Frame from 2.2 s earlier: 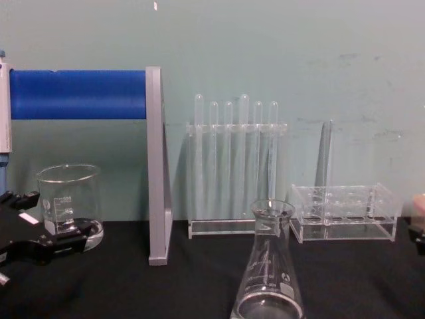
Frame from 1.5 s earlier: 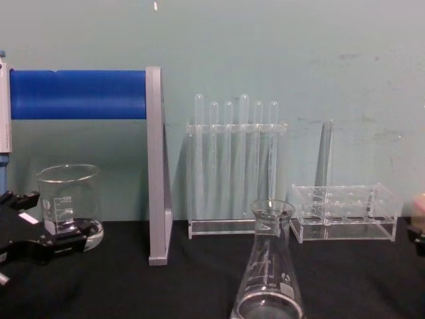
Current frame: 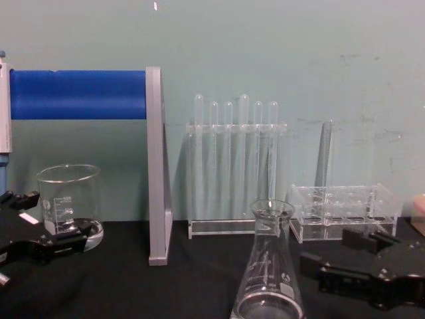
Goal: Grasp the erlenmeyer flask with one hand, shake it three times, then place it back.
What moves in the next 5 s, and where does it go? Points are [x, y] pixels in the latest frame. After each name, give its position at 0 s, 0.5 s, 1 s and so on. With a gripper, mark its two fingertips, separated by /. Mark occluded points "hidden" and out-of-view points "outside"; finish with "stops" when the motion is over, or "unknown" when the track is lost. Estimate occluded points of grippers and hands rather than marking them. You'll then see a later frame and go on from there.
glass erlenmeyer flask: [269, 279] [269, 279] [269, 279] [269, 279] [270, 279] [271, 278] [274, 270] [282, 231] [288, 201] [289, 199] [286, 202]
robot's right gripper: [304, 259]/[344, 233] [272, 259]/[314, 230] [252, 245]/[295, 219] [241, 235]/[284, 210] [239, 234]/[282, 209] [244, 230]/[275, 212] [251, 227]/[271, 215] [263, 180]/[283, 171] [269, 142]/[291, 135] [271, 140]/[292, 134] [268, 145]/[289, 138]

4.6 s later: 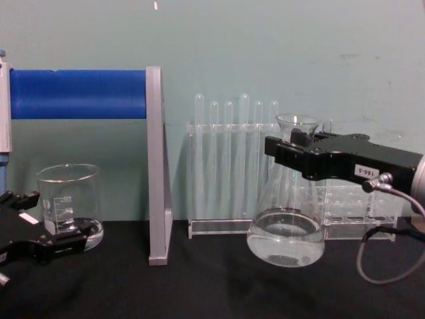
glass erlenmeyer flask: [289, 199] [285, 203] [252, 221] [220, 240] [185, 262] [206, 249] [263, 213] [295, 197] [319, 187] [280, 203] [233, 224]
robot's right gripper: [271, 141]/[292, 135] [267, 145]/[289, 139] [261, 150]/[282, 143] [198, 171]/[221, 161] [151, 190]/[176, 177] [174, 182]/[198, 171] [242, 153]/[264, 146] [307, 131]/[329, 126] [312, 132]/[333, 127] [261, 145]/[283, 139] [206, 158]/[229, 150]

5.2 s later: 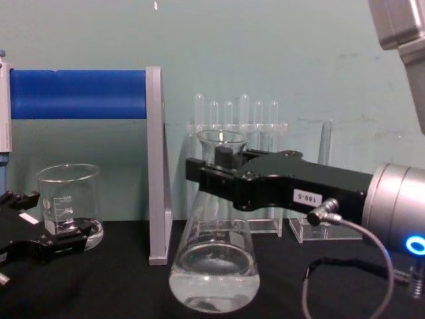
glass erlenmeyer flask: [216, 231] [212, 236] [266, 212] [327, 190] [344, 187] [301, 204] [276, 215] [255, 224] [235, 234] [290, 207] [340, 190]
robot's right gripper: [190, 164]/[214, 155] [186, 169]/[210, 159] [245, 153]/[267, 145] [311, 137]/[332, 131] [327, 134]/[349, 129] [284, 147]/[305, 141] [229, 162]/[251, 153] [194, 177]/[217, 166] [211, 168]/[233, 159] [271, 148]/[292, 141] [328, 137]/[349, 131]

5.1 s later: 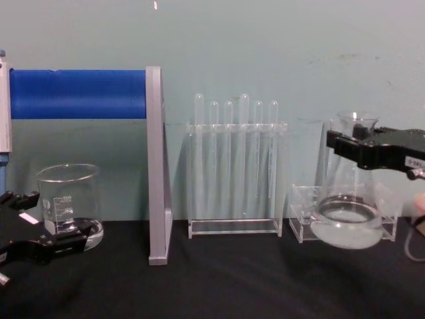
glass erlenmeyer flask: [349, 187] [347, 192] [308, 204] [285, 216] [282, 225] [279, 245] [277, 262] [277, 273] [276, 276] stops
robot's right gripper: [334, 135]/[355, 129] [334, 138]/[355, 133] [286, 149]/[307, 142] [264, 156]/[285, 149] [263, 164]/[284, 156] [258, 187]/[279, 178] [256, 208]/[276, 198] [254, 219]/[274, 209] [254, 226]/[274, 215] [254, 229]/[274, 219] [250, 233]/[277, 219]

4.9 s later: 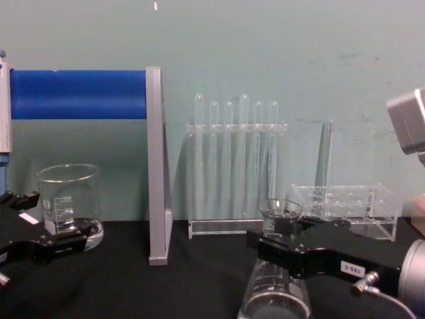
robot's right gripper: [252, 232]/[276, 220] [242, 237]/[285, 215] [245, 241]/[289, 217] [278, 262]/[317, 232] [329, 234]/[369, 209] [366, 204]/[418, 183] [363, 221]/[413, 191] stops

